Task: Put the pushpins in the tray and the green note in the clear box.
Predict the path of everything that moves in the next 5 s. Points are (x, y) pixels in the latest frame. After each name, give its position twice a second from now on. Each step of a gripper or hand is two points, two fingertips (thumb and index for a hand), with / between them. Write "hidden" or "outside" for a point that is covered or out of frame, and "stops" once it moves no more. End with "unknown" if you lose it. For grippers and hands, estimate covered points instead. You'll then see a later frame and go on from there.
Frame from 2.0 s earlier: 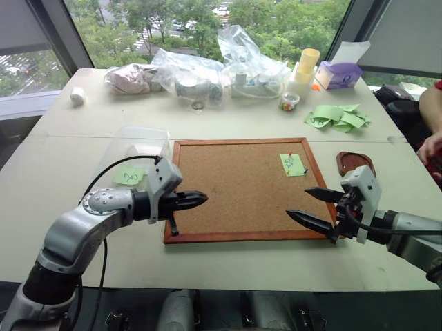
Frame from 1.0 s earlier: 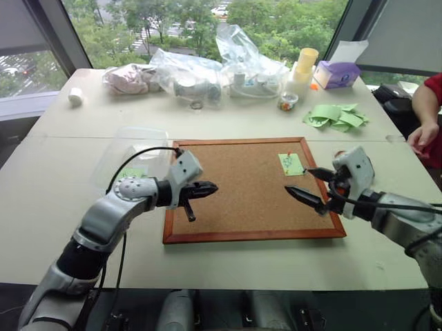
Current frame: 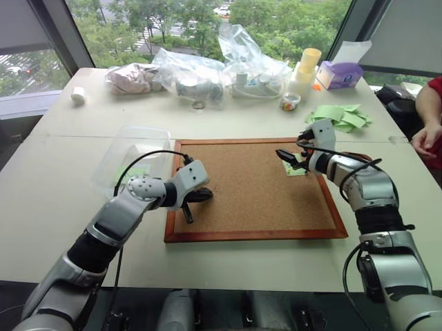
red pushpin: (290, 154) (290, 154) (290, 154) (290, 154) (293, 150) (315, 142) (353, 156) (350, 161) (354, 163) stops
right gripper: (276, 151)/(298, 141) (284, 150)/(294, 147) (286, 150)/(293, 148) (288, 153)/(292, 151) (291, 148)/(294, 147) (314, 141)/(316, 140) (351, 154)/(354, 153) (343, 159)/(347, 156) (326, 164)/(335, 158) (290, 171)/(313, 164) (290, 170)/(307, 165)
human hand: (425, 148)/(422, 154) (427, 149)/(423, 154) (428, 150)/(423, 154) (424, 143)/(422, 148) (425, 140)/(423, 145) (423, 141)/(421, 146) (421, 142)/(420, 150) (418, 143)/(418, 152) (413, 140)/(408, 141) (415, 142)/(409, 143) (417, 139)/(411, 142)

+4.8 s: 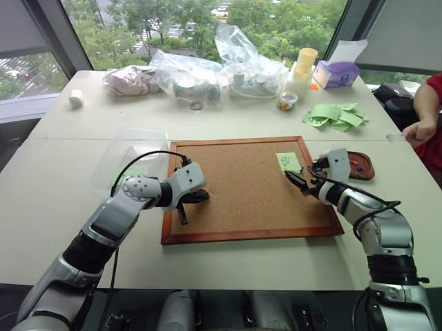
blue pushpin: (303, 169) (303, 166) (323, 156) (345, 155) (349, 161) (356, 169) hidden (357, 170) (357, 170) (357, 170) hidden
yellow pushpin: (285, 170) (285, 170) (285, 170) (285, 170) (285, 170) (285, 170) (285, 170) (285, 170) (285, 166) (285, 162) (288, 148)
green paper note: (289, 163) (288, 163) (288, 163) (288, 163) (288, 163) (288, 163) (288, 163) (288, 163) (288, 160) (288, 158) (292, 143)
right gripper: (285, 172)/(308, 166) (297, 166)/(306, 164) (321, 155)/(324, 153) (344, 153)/(347, 151) (344, 159)/(349, 156) (346, 151)/(352, 150) (316, 147)/(345, 145) (271, 170)/(292, 159) (277, 166)/(290, 159) (282, 162)/(287, 158) (287, 149)/(289, 146)
human hand: (418, 139)/(410, 141) (415, 140)/(412, 143) (414, 139)/(413, 143) (415, 139)/(413, 143) (417, 140)/(416, 144) (419, 141)/(414, 143) (418, 141)/(418, 145) stops

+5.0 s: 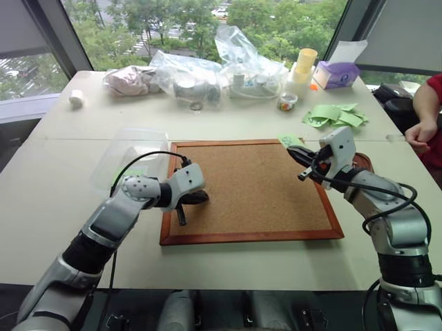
yellow pushpin: (288, 148) (281, 145) (278, 138) (276, 138) (274, 138) (339, 138) (351, 154) (350, 160) (349, 161) (350, 162) hidden
green paper note: (292, 143) (285, 137) (286, 130) (281, 137) (276, 144) (266, 155) (253, 159) (237, 148) (219, 134) (156, 133) (137, 149)
left gripper: (209, 197)/(208, 199) (249, 115)/(247, 119) (283, 117)/(267, 134) (280, 128)/(272, 139) (278, 139)/(277, 143) (273, 154)/(272, 156) (260, 159)/(260, 161) (243, 147)/(243, 149) (225, 132)/(225, 134) (156, 132)/(158, 133) (101, 139)/(130, 142)
right gripper: (287, 149)/(289, 146) (280, 146)/(282, 143) (277, 139)/(279, 136) (274, 138)/(276, 135) (271, 138)/(274, 135) (337, 138)/(340, 135) (350, 153)/(353, 151) (346, 142)/(362, 129) (343, 123)/(374, 97) (278, 167)/(297, 134) (234, 195)/(243, 163)
human hand: (419, 141)/(419, 146) (420, 142)/(419, 147) (422, 143)/(421, 148) (422, 143)/(421, 148) (422, 143)/(421, 148) (423, 143)/(423, 148) (423, 143)/(423, 148) (423, 142)/(423, 147) (424, 141)/(423, 145) (427, 143)/(423, 147) (428, 144)/(422, 148)

